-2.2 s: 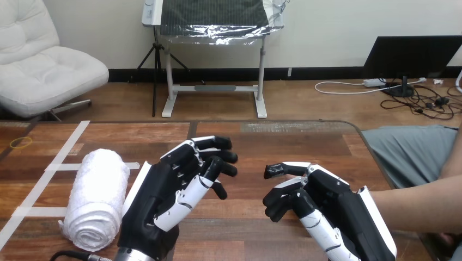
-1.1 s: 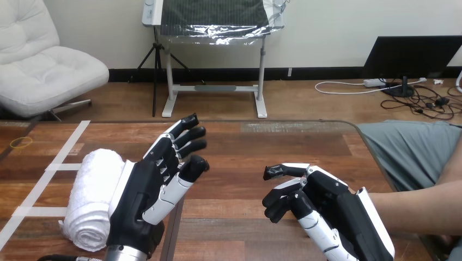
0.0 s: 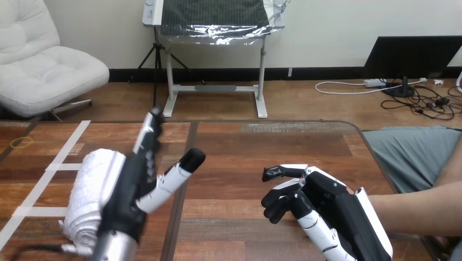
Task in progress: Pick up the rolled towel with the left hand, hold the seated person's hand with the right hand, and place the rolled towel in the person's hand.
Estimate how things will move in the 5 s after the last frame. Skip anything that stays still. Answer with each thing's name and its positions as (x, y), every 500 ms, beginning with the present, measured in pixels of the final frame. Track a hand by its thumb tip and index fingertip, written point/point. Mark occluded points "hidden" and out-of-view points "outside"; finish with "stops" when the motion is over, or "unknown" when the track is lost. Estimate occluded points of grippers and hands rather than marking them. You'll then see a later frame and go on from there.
left robot hand: (200, 153)/(158, 109) (193, 143)/(132, 90) (185, 138)/(110, 74) (176, 132)/(97, 58) (163, 132)/(84, 58) (151, 139)/(75, 68) (142, 149)/(67, 86) (139, 157)/(63, 103) (141, 162)/(65, 115) (146, 164)/(74, 123) (144, 166)/(75, 131)

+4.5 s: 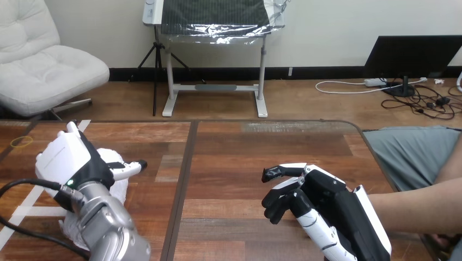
left robot hand: (146, 164)/(74, 123) (144, 166)/(75, 131) (142, 168)/(77, 138) (140, 170)/(76, 144) (139, 173)/(75, 149) (139, 178)/(75, 158) (140, 190)/(76, 170) (137, 192)/(80, 172) (135, 194)/(81, 171) (133, 196)/(82, 171) (131, 198)/(82, 170)
right robot hand: (295, 194)/(263, 176) (296, 193)/(263, 176) (296, 193)/(263, 177) (296, 193)/(263, 177) (296, 193)/(263, 177) (297, 192)/(264, 176) (300, 192)/(265, 175) (304, 192)/(266, 175) (306, 192)/(268, 174) stops

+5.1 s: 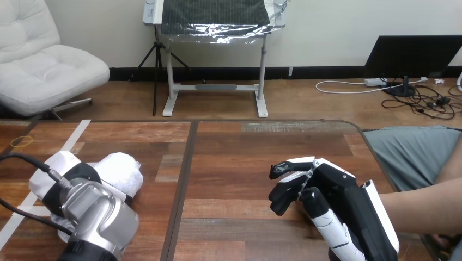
rolled white towel: (98, 198) (114, 199) (135, 201) (167, 199) (179, 176) (180, 146) (179, 128) (180, 118) stops
left robot hand: (131, 198)/(82, 170) (145, 201)/(97, 171) (163, 204)/(116, 173) (193, 199)/(148, 169) (207, 177)/(160, 145) (210, 152)/(156, 113) (212, 137)/(154, 93) (214, 130)/(153, 81) stops
right robot hand: (308, 191)/(271, 173) (310, 190)/(273, 172) (311, 190)/(274, 171) (311, 189)/(276, 170) (316, 186)/(285, 162) (328, 176)/(307, 140) (344, 161)/(334, 112) (351, 160)/(344, 99) (344, 182)/(340, 105) (338, 198)/(336, 113) (344, 208)/(344, 120)

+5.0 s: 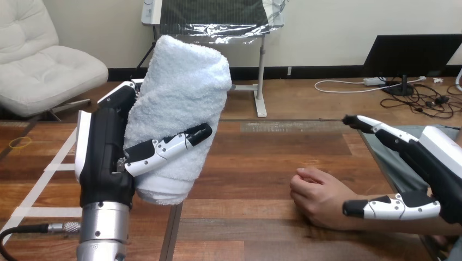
right robot hand: (344, 208)/(344, 120) (353, 220)/(349, 133) (361, 232)/(355, 147) (370, 244)/(361, 160) (373, 251)/(359, 172) (376, 256)/(357, 184) (378, 256)/(356, 189) (375, 251)/(356, 188) (373, 246)/(355, 187) (371, 239)/(356, 185) (372, 232)/(359, 186)

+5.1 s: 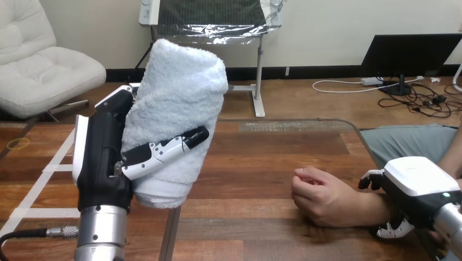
rolled white towel: (173, 123) (172, 123) (168, 123) (165, 122) (164, 122) (164, 122) (164, 123) (166, 125) (176, 129) (185, 132) (195, 131)
left robot hand: (208, 131)/(147, 87) (206, 132)/(145, 87) (203, 130)/(141, 86) (200, 130)/(138, 85) (199, 130)/(137, 85) (199, 130)/(137, 86) (199, 131)/(137, 87) (201, 133)/(139, 89) (208, 137)/(150, 94) (215, 140)/(160, 99) (223, 137)/(170, 98)
right robot hand: (373, 231)/(359, 186) (372, 230)/(362, 187) (372, 229)/(366, 187) (375, 228)/(372, 187) (375, 228)/(375, 185) (378, 229)/(380, 184) (382, 230)/(385, 183) (384, 230)/(389, 180) (379, 222)/(385, 173) (374, 215)/(380, 167) (367, 210)/(375, 162)
person's hand: (295, 171)/(295, 179) (295, 170)/(295, 178) (295, 169)/(296, 177) (297, 169)/(298, 176) (299, 169)/(300, 176) (302, 169)/(302, 176) (305, 170)/(305, 177) (307, 168)/(304, 177) (302, 158)/(289, 171) (298, 148)/(277, 165) (291, 141)/(274, 164)

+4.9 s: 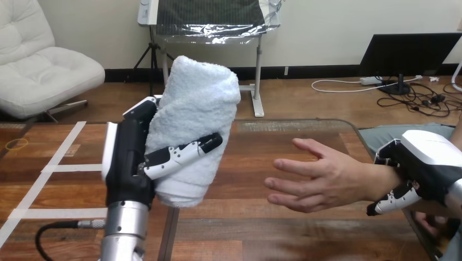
rolled white towel: (193, 131) (202, 130) (214, 135) (226, 141) (239, 138) (257, 125) stops
left robot hand: (222, 138)/(168, 98) (230, 136)/(179, 98) (240, 141)/(192, 105) (251, 147)/(206, 112) (260, 144)/(219, 110) (280, 132)/(236, 98) (280, 129)/(235, 98) stops
right robot hand: (368, 211)/(376, 162) (362, 208)/(370, 159) (356, 207)/(365, 158) (350, 206)/(359, 157) (340, 199)/(350, 151) (331, 192)/(342, 145) stops
person's hand: (292, 141)/(274, 164) (287, 138)/(272, 167) (280, 137)/(266, 163) (273, 136)/(260, 159) (271, 132)/(249, 144) (276, 129)/(246, 130) (275, 130)/(239, 136) (273, 132)/(232, 140) (273, 133)/(232, 138) (274, 132)/(234, 135) (275, 132)/(236, 135)

